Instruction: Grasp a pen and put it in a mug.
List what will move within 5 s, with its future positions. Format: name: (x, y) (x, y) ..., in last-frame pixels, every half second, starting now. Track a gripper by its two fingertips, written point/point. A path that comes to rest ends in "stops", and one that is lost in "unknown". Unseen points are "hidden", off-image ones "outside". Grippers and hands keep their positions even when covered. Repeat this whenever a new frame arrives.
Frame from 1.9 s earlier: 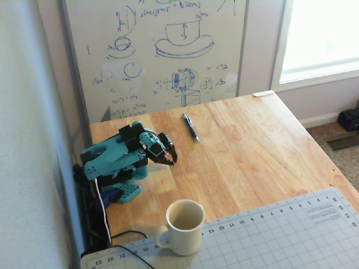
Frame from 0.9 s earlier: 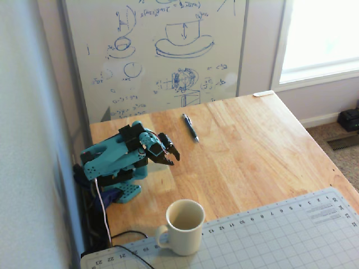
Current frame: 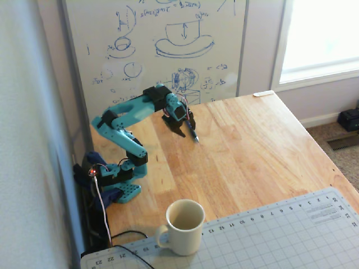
dark blue pen: (191, 128) (191, 128) (191, 128) (191, 128) (191, 128) (191, 128) (190, 128) (191, 128) (182, 120) (187, 117) (197, 128)
gripper: (188, 136)/(193, 131) (193, 127)/(203, 121) (195, 127)/(207, 124) (190, 133)/(202, 134) (188, 134)/(200, 136) (187, 137)/(199, 139) (187, 139)/(190, 139) (188, 138)/(190, 139) (185, 132)/(187, 131) (199, 126)/(201, 124) (214, 130)/(215, 128)

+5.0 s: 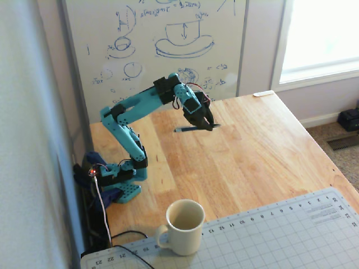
dark blue pen: (197, 128) (208, 140) (196, 158) (190, 186) (193, 202) (193, 215) (192, 222) stops
gripper: (214, 130)/(215, 128) (222, 130)/(223, 128) (204, 142)/(206, 141) (202, 178)/(204, 177) (204, 198)/(206, 197) (204, 198)/(208, 195) (215, 172)/(218, 168) (222, 145)/(224, 142) (201, 138)/(203, 137) (182, 163)/(184, 163) (178, 173)/(179, 173)

